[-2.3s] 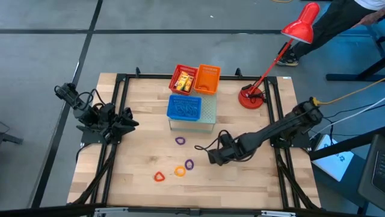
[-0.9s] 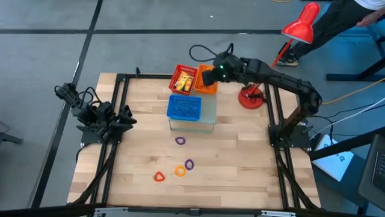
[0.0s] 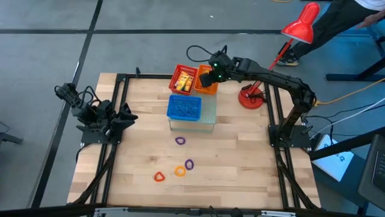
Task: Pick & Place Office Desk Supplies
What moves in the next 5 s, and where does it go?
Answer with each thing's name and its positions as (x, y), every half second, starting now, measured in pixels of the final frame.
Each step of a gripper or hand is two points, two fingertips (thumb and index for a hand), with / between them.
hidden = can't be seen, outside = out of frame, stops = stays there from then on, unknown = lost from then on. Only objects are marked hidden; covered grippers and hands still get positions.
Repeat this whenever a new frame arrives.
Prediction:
robot's left gripper: (138, 122)/(135, 126) (139, 121)/(136, 125) (138, 126)/(134, 130) (131, 137)/(126, 141) (148, 149)/(142, 155) (165, 155)/(160, 162) (168, 175)/(165, 182) (161, 176)/(161, 183) (157, 170)/(156, 176) (159, 172)/(159, 179) (159, 172)/(159, 178)
robot's right gripper: (210, 76)/(210, 76) (206, 78)/(212, 76) (196, 70)/(202, 68) (187, 64)/(194, 61) (180, 94)/(186, 88) (181, 101)/(186, 94) (182, 116)/(185, 107) (182, 121)/(185, 112) stops

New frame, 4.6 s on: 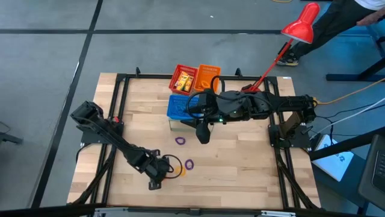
red hair tie: (162, 177) hidden hidden (174, 162) (179, 135) (185, 106) (203, 84) (209, 78) (209, 82) (208, 86) (208, 86)
robot's left gripper: (161, 173)/(161, 180) (158, 171)/(158, 176) (157, 175)/(158, 175) (173, 167)/(173, 167) (170, 137)/(170, 138) (182, 110)/(182, 111) (201, 88)/(201, 88) (209, 81)/(209, 82) (208, 77)/(208, 78) (208, 75)/(209, 79) (201, 85)/(201, 91)
robot's right gripper: (181, 121)/(184, 111) (182, 122)/(184, 112) (182, 122)/(184, 112) (187, 116)/(187, 106) (231, 109)/(229, 97) (254, 118)/(251, 107) (255, 120)/(252, 111) (255, 122)/(251, 114) stops

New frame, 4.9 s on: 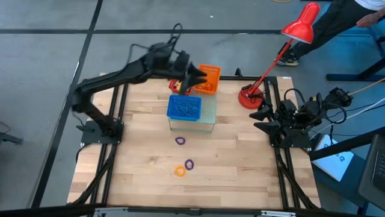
orange hair tie: (180, 171) (180, 171) (180, 171) (180, 171) (180, 171) (180, 171) (181, 171) (183, 170) (187, 164) (197, 143) (200, 98)
human hand: (360, 21)/(357, 25) (361, 22)/(357, 26) (362, 23)/(357, 27) (361, 23)/(357, 26) (360, 21)/(357, 25) (367, 25)/(366, 31) (373, 27)/(374, 35) (377, 27)/(379, 32) (381, 26)/(383, 30) (379, 24)/(383, 28) outside
robot's left gripper: (208, 81)/(207, 86) (169, 110)/(171, 118) (165, 164)/(167, 169) (173, 177)/(174, 183) (177, 168)/(179, 173) (174, 167)/(176, 172) (168, 165)/(170, 170) (167, 167)/(168, 168) (185, 171)/(185, 171) (191, 146)/(191, 147) (195, 102)/(195, 102)
robot's right gripper: (254, 124)/(249, 116) (253, 125)/(249, 117) (255, 129)/(249, 120) (253, 132)/(248, 124) (253, 134)/(247, 126) (252, 134)/(247, 126) (253, 134)/(247, 126) (252, 135)/(247, 126) (252, 135)/(247, 126) (257, 128)/(251, 119) (265, 121)/(257, 113)

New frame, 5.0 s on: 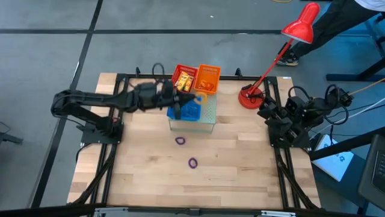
orange hair tie: (200, 98) (202, 77) (212, 77) (204, 86) stops
human hand: outside outside outside outside outside outside (366, 17)/(361, 21) (376, 10)/(381, 14) (370, 4)/(372, 10) (370, 4)/(367, 9) (371, 5)/(368, 10)
robot's left gripper: (195, 102)/(195, 102) (198, 79)/(198, 79) (210, 77)/(210, 78) (201, 72)/(202, 77) (172, 117)/(174, 125) (183, 155)/(183, 163) (183, 144)/(184, 151) (189, 156)/(189, 163) (193, 164)/(194, 170) (193, 158)/(193, 165) (189, 159)/(189, 166)
robot's right gripper: (265, 121)/(257, 113) (258, 107)/(254, 101) (256, 100)/(254, 94) (255, 103)/(253, 97) (250, 115)/(248, 107) (248, 118)/(246, 110) stops

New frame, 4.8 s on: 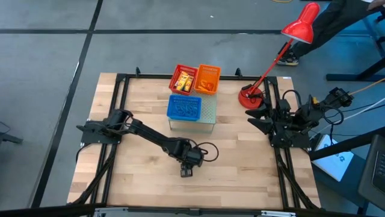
purple hair tie: hidden hidden (211, 164) (232, 139) (226, 111) (206, 83) (205, 74) (211, 79) (212, 85) stops
robot's left gripper: (189, 160)/(189, 167) (190, 161)/(190, 163) (210, 167)/(210, 167) (232, 143)/(232, 143) (227, 112)/(227, 112) (207, 83)/(207, 83) (207, 74)/(207, 74) (209, 72)/(210, 76) (205, 67)/(207, 74) (181, 113)/(184, 122) (164, 159)/(168, 165)
robot's right gripper: (248, 120)/(245, 112) (247, 119)/(245, 112) (248, 120)/(245, 112) (249, 120)/(246, 113) (255, 117)/(252, 108) (253, 110)/(252, 103) (253, 105)/(253, 99) (253, 104)/(253, 98) (253, 106)/(252, 100) (251, 110)/(251, 103) (251, 114)/(249, 107)

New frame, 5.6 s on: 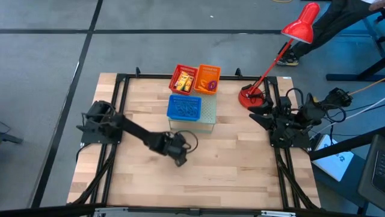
robot's left gripper: (179, 149)/(182, 154) (179, 142)/(183, 146) (180, 177)/(183, 183) (175, 183)/(177, 188) (170, 187)/(172, 193) (169, 186)/(171, 192) (171, 183)/(173, 189) (168, 189)/(170, 195) stops
robot's right gripper: (249, 115)/(248, 109) (247, 118)/(245, 111) (227, 148)/(225, 141) (195, 165)/(196, 156) (175, 161)/(176, 151) (174, 152)/(175, 143) (177, 153)/(178, 145) (176, 145)/(179, 137) (180, 149)/(181, 143) (179, 151)/(181, 145) (179, 154)/(181, 148)

